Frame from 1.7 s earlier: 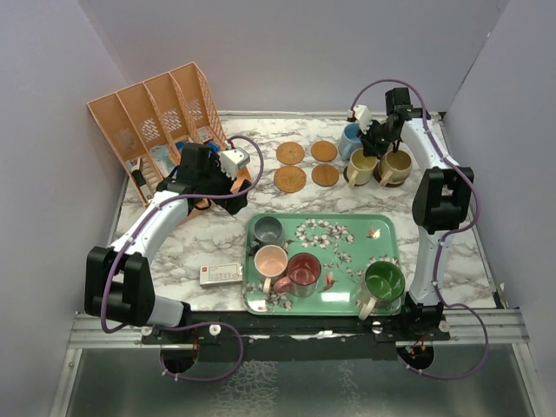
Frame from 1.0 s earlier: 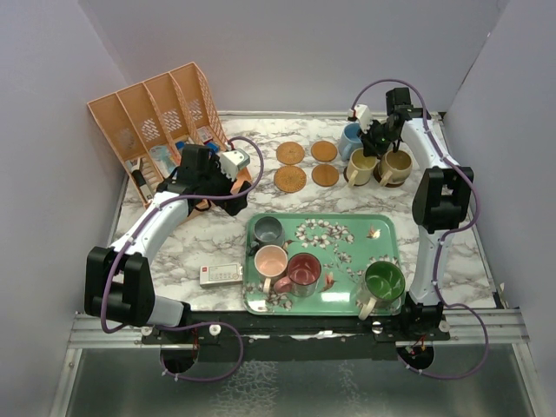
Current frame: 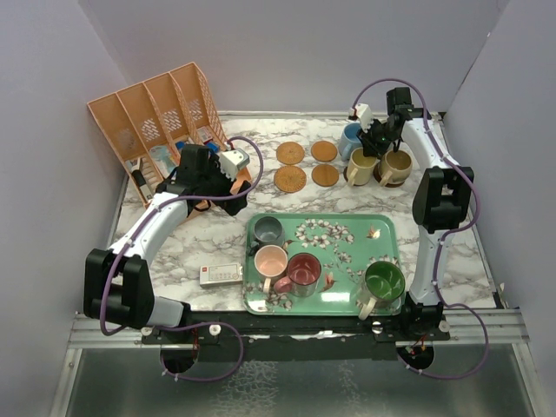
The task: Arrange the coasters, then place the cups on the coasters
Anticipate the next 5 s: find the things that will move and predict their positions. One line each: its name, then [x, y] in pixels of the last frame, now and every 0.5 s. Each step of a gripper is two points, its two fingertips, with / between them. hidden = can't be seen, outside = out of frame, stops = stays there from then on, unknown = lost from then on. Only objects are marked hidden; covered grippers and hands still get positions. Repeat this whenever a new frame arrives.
dark grey mug: [268, 234] [268, 234] [268, 234] [268, 234] [268, 234] [268, 234] [268, 234] [270, 233] [275, 230] [283, 210] [299, 167]
robot's left gripper: [227, 185]/[247, 204] [226, 183]/[247, 202] [224, 179]/[245, 199] [231, 179]/[250, 201] [244, 196]/[259, 219] [205, 181]/[229, 200] [200, 179]/[225, 195] [199, 178]/[224, 195] [200, 178]/[225, 195] stops
robot's right gripper: [363, 155]/[366, 151] [362, 152]/[369, 142] [363, 159]/[374, 140] [326, 218]/[332, 194] [306, 222]/[311, 201] [274, 226]/[278, 208] [270, 224]/[275, 212] [272, 221]/[274, 216] [276, 218]/[278, 215] [283, 205]/[285, 202] [308, 149]/[310, 147]

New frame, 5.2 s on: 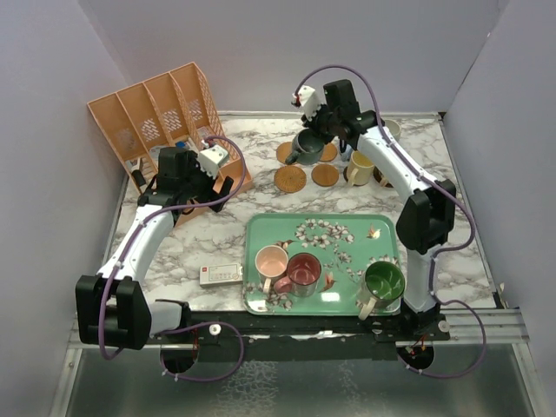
dark grey mug: [307, 147] [320, 143] [326, 142] stops
robot's right gripper: [313, 134]/[314, 132] [325, 127]/[326, 125] [334, 132]/[335, 130] [331, 131]/[332, 129] stops

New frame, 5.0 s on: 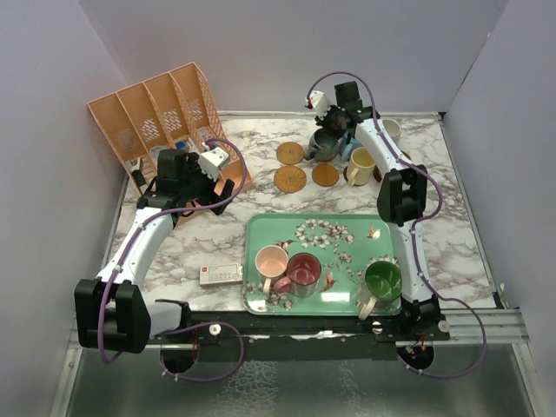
robot's left gripper: [209, 180]/[232, 198] [209, 180]/[232, 198] [209, 180]/[232, 198] [209, 180]/[232, 198] [209, 180]/[232, 198] [210, 181]/[233, 199] [235, 173]/[254, 195] [280, 154]/[298, 171] [297, 151]/[315, 163] [310, 154]/[326, 165] [312, 155]/[328, 167]
robot's right gripper: [328, 133]/[329, 131] [329, 133]/[330, 131] [330, 133]/[331, 131] [330, 133]/[331, 131] [329, 132]/[331, 128] [326, 130]/[332, 121] [330, 117]/[340, 103] [356, 150]/[371, 138] [375, 174]/[390, 166] [374, 176]/[389, 168] [372, 178]/[387, 170]

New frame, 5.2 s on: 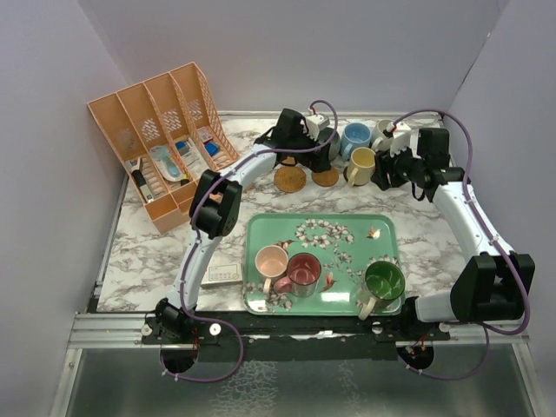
light pink mug: [271, 264] [271, 264] [271, 264] [271, 264] [271, 264] [271, 264] [271, 259] [274, 243] [284, 211] [296, 192] [306, 176]
robot's left gripper: [313, 156]/[330, 167] [303, 151]/[321, 166] [269, 172]/[284, 196] [259, 225]/[269, 249] [262, 232]/[271, 253] [266, 242]/[269, 251] [269, 244]/[270, 246] [273, 227]/[274, 229] [281, 191]/[282, 193] [293, 164]/[295, 166] [296, 162]/[298, 164]
robot's right gripper: [372, 178]/[387, 170] [365, 182]/[384, 170] [359, 190]/[377, 174] [363, 191]/[383, 175] [368, 187]/[390, 172] [368, 188]/[389, 174] [367, 189]/[388, 175] [367, 189]/[388, 175] [350, 182]/[365, 170] [313, 178]/[324, 167] [314, 161]/[322, 156]

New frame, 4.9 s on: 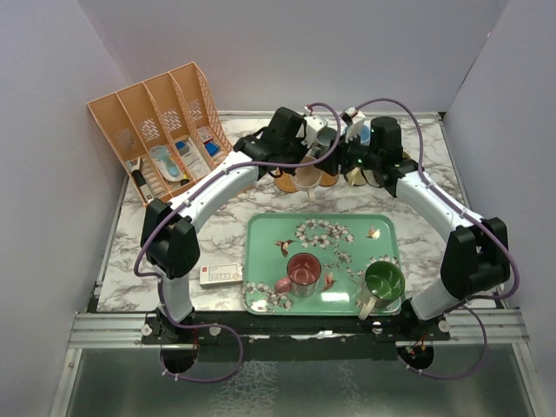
light pink mug: [306, 175] [307, 177] [307, 178] [310, 178] [321, 172] [322, 162] [325, 168] stops
robot's left gripper: [295, 162]/[298, 164] [297, 162]/[299, 163] [301, 159]/[303, 160] [304, 164]/[307, 167] [286, 157]/[298, 169] [277, 155]/[291, 168] [273, 153]/[288, 166] [263, 150]/[283, 166] stops
robot's right gripper: [315, 164]/[323, 159] [313, 162]/[318, 159] [316, 164]/[319, 163] [320, 169]/[322, 168] [331, 165]/[334, 164] [334, 156]/[336, 155] [338, 163]/[341, 162] [338, 157]/[341, 157] [340, 162]/[342, 162] stops

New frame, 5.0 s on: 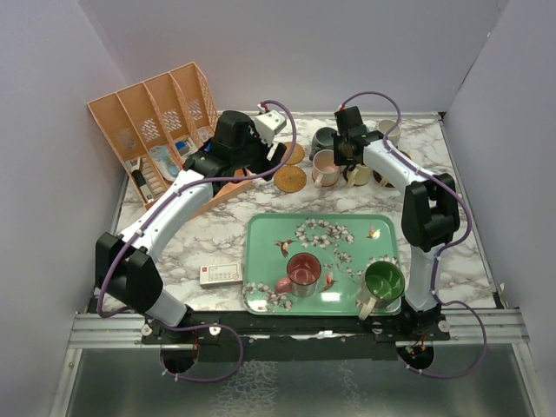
robot's left gripper: [260, 149]/[280, 165] [260, 150]/[280, 165] [260, 150]/[280, 166] [258, 150]/[278, 165] [258, 149]/[278, 164] [257, 150]/[278, 165] [257, 151]/[277, 166] [276, 179]/[292, 203] [290, 225]/[297, 254] [292, 232]/[295, 260] [295, 236]/[300, 261]
robot's right gripper: [339, 162]/[341, 162] [341, 158]/[343, 158] [340, 160]/[342, 160] [339, 160]/[342, 160] [339, 160]/[342, 160] [338, 159]/[343, 159] [339, 151]/[346, 151] [341, 144]/[351, 140] [349, 179]/[361, 170] [355, 188]/[368, 177] [362, 184]/[376, 174]

